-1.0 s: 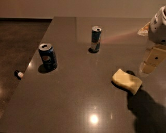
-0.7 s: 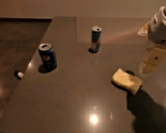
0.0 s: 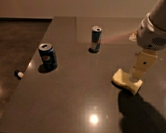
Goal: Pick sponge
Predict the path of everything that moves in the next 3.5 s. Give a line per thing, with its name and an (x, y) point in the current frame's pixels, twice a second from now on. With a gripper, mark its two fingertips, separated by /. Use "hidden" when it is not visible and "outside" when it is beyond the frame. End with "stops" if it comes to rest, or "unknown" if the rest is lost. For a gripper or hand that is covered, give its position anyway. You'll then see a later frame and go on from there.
yellow sponge: (127, 82) (127, 82) (127, 82) (127, 82) (127, 82) (127, 82) (124, 74) (122, 66)
robot gripper: (134, 80)/(130, 39) (127, 92)/(126, 51) (125, 99)/(126, 60) (123, 100)/(126, 64) (123, 96)/(126, 70) (124, 90)/(127, 75) (121, 80)/(124, 66) (119, 72)/(121, 58)

